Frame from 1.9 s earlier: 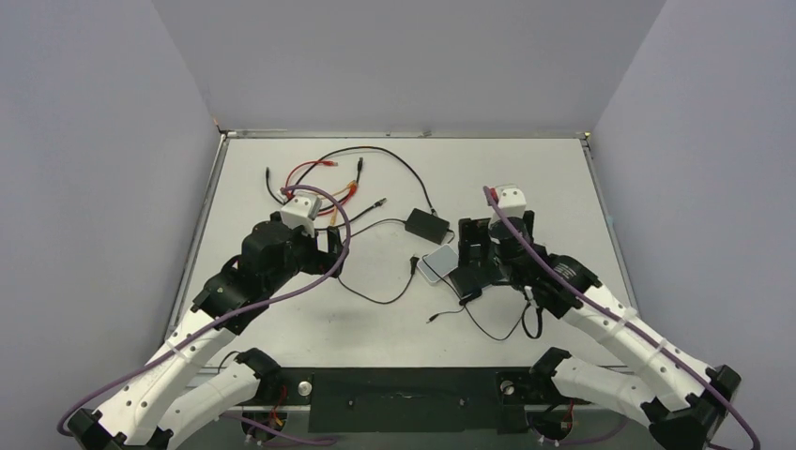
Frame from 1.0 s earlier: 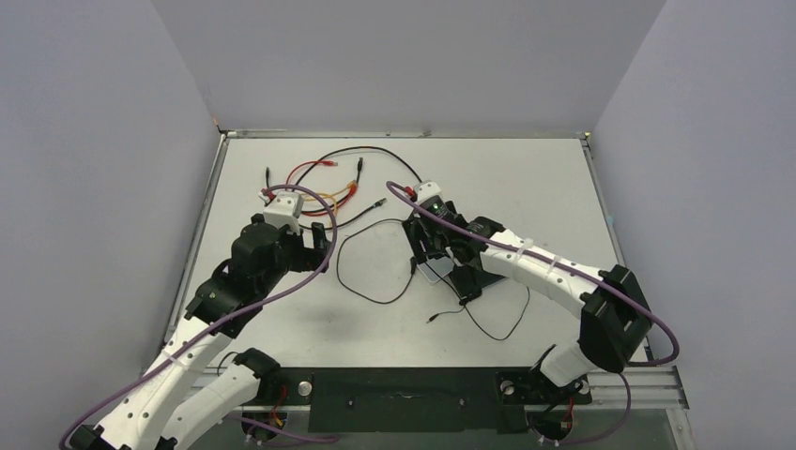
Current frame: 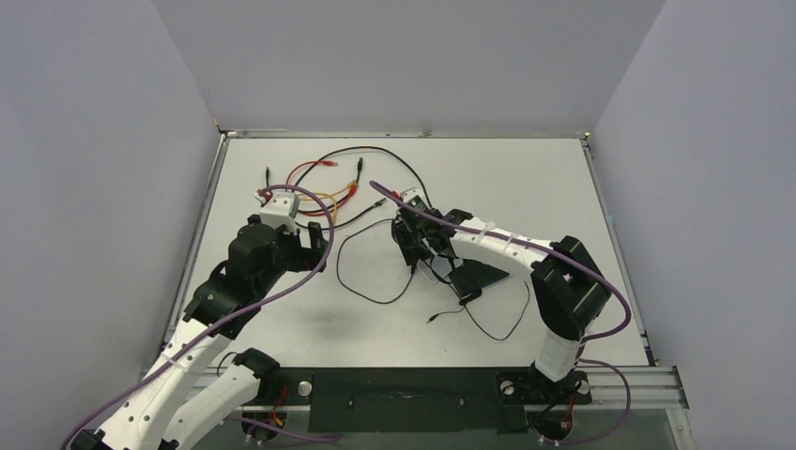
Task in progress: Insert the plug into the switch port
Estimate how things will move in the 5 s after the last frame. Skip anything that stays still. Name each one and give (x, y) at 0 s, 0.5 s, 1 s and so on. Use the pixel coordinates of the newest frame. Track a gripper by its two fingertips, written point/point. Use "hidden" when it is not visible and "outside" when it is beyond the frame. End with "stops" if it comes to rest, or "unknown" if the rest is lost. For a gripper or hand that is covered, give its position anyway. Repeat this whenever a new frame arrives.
black power brick: hidden (427, 225) (427, 225) (427, 225) (424, 226) (418, 230) (412, 233) stops
robot's left gripper: (289, 236)/(327, 242) (290, 236)/(327, 242) (290, 236)/(328, 242) (291, 236)/(329, 243) (309, 241)/(342, 250) (303, 243)/(336, 255) stops
robot's right gripper: (411, 257)/(430, 248) (420, 268)/(438, 260) (429, 273)/(440, 268) (434, 275)/(437, 274) (422, 255)/(425, 254) (393, 237)/(396, 236) (382, 237)/(406, 239) (445, 248)/(474, 254) (476, 282)/(497, 289) (490, 290)/(502, 296) (484, 296)/(493, 300)

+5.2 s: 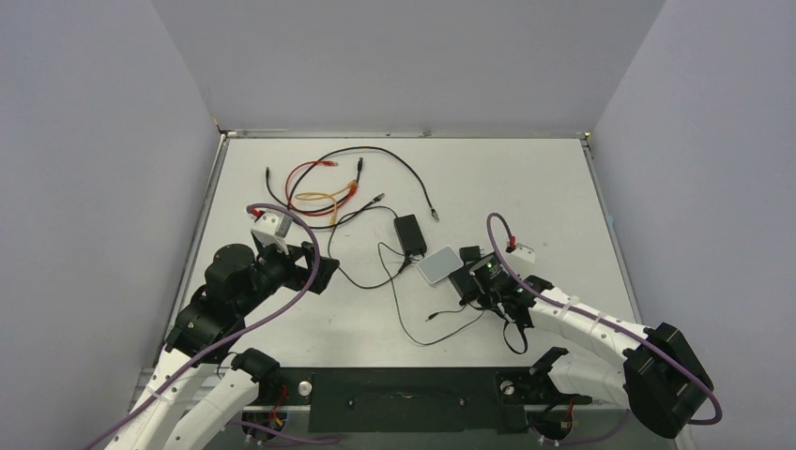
black barrel plug: hidden hidden hidden (399, 281) (388, 285) (382, 279) (379, 280) (379, 280) (379, 281) (378, 289) (378, 292)
robot's left gripper: (305, 249)/(338, 260) (308, 250)/(341, 260) (332, 255)/(358, 272) (362, 260)/(372, 281) (371, 266)/(372, 282) (372, 271)/(372, 283) (373, 274)/(373, 280) (373, 278)/(373, 280) (374, 279)/(374, 281) (373, 288)/(374, 290) (373, 290)/(373, 292)
robot's right gripper: (487, 297)/(490, 298) (480, 277)/(483, 278) (436, 277)/(438, 276) (406, 292)/(406, 289) (399, 291)/(399, 288) (392, 287)/(392, 284) (390, 286)/(390, 283) (392, 291)/(392, 281) (392, 289)/(393, 268) (386, 297)/(385, 277) (380, 302)/(379, 287)

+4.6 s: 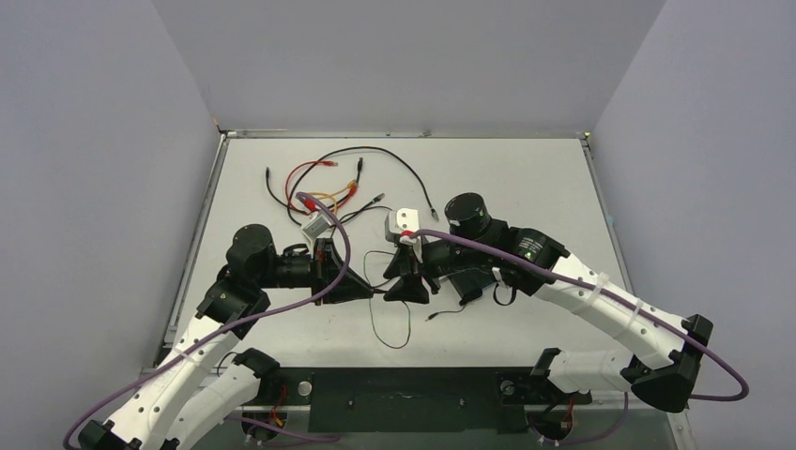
black network switch: (479, 275) (479, 275) (479, 275) (479, 275) (479, 275) (479, 275) (479, 275) (479, 275) (475, 278) (455, 291) (430, 301)
robot's left gripper: (373, 289)/(373, 291) (373, 291)/(373, 292) (373, 291)/(373, 293) (373, 290)/(373, 293) (370, 280)/(375, 293) (368, 275)/(374, 287) (370, 274)/(377, 284) (371, 272)/(379, 280) (369, 272)/(377, 280) (362, 275)/(371, 282) (347, 277)/(360, 281)
robot's right gripper: (384, 297)/(383, 278) (379, 301)/(379, 289) (379, 299)/(379, 290) (380, 295)/(380, 291) (417, 251)/(419, 248) (481, 169)/(484, 168) (525, 184)/(528, 184) (517, 227)/(520, 226) (502, 254)/(505, 254) (482, 276)/(485, 275) (456, 289)/(459, 289)

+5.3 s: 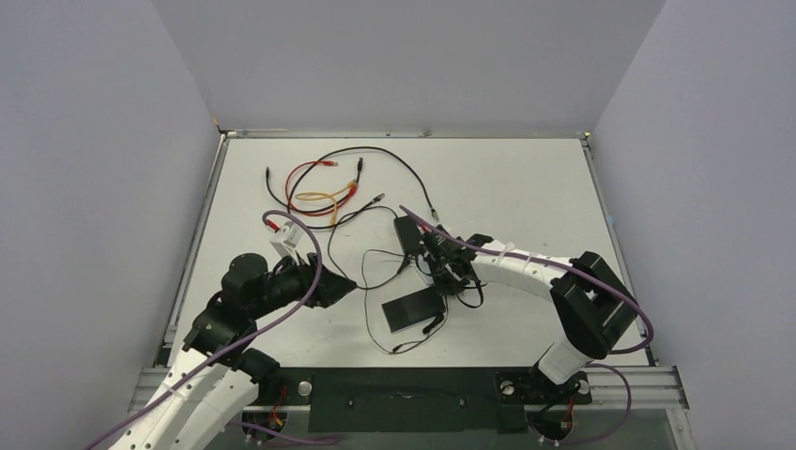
robot's left gripper: (341, 279)/(355, 282) (334, 274)/(349, 277) (333, 273)/(349, 275) (327, 277)/(344, 278) (331, 291)/(348, 289) (343, 290)/(358, 289) (355, 296)/(367, 294) (362, 304)/(372, 302) (361, 311)/(370, 309) stops
robot's right gripper: (441, 294)/(443, 293) (455, 287)/(458, 286) (478, 278)/(481, 278) (459, 275)/(462, 274) (537, 180)/(541, 180) (562, 207)/(566, 207) (515, 232)/(518, 230) (459, 270)/(460, 267) (436, 304)/(436, 301) (431, 297)/(432, 294) (441, 287)/(442, 284)

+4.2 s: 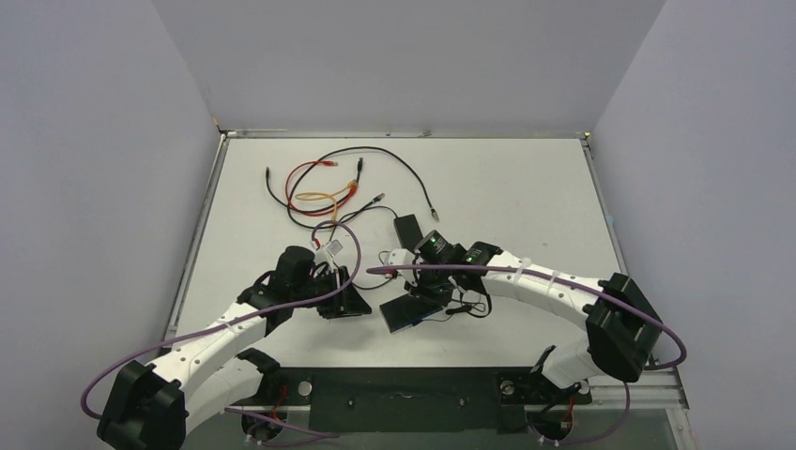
black network switch: (412, 308) (410, 309) (409, 310) (405, 312) (397, 316) (392, 319) (385, 323) (377, 323) (369, 323) stops
robot's left gripper: (361, 311)/(370, 309) (361, 312)/(371, 309) (361, 312)/(371, 309) (362, 311)/(372, 308) (353, 323)/(363, 319) (360, 327)/(370, 321) (353, 320)/(363, 314) (344, 304)/(354, 298) stops
robot's right gripper: (427, 301)/(427, 298) (438, 289)/(439, 287) (443, 292)/(444, 289) (437, 302)/(438, 299) (429, 306)/(431, 304) (421, 309)/(423, 307) (419, 329)/(421, 326) (408, 340)/(409, 338) (412, 347)/(413, 344) (405, 343)/(406, 340) (404, 343)/(406, 340)

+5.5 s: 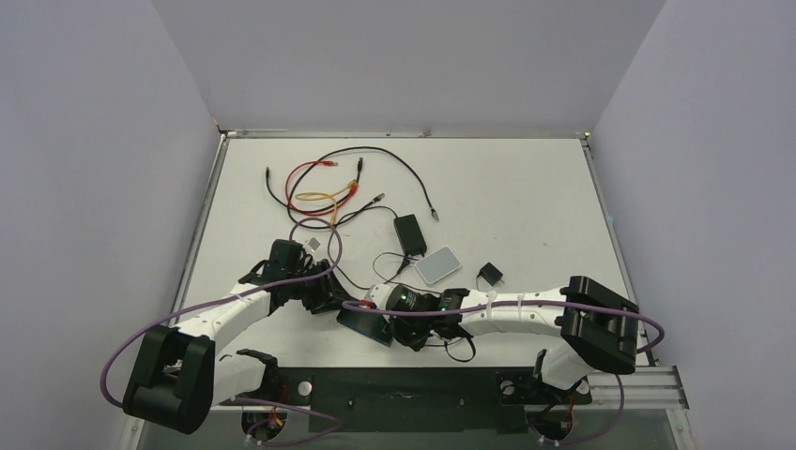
robot's left gripper: (341, 305)/(351, 299) (340, 304)/(351, 298) (340, 304)/(350, 298) (341, 305)/(351, 300) (341, 304)/(350, 300) (338, 309)/(348, 305) (335, 316)/(347, 311) (329, 310)/(345, 303) (323, 293)/(345, 285) (326, 282)/(349, 276) (321, 273)/(345, 271)
robot's right gripper: (403, 342)/(404, 340) (400, 343)/(402, 340) (400, 339)/(402, 336) (401, 337)/(402, 334) (399, 334)/(400, 331) (400, 332)/(401, 329) (398, 341)/(399, 338) (398, 339)/(400, 333) (406, 308)/(415, 294) (429, 246)/(461, 233) (412, 240)/(446, 228)

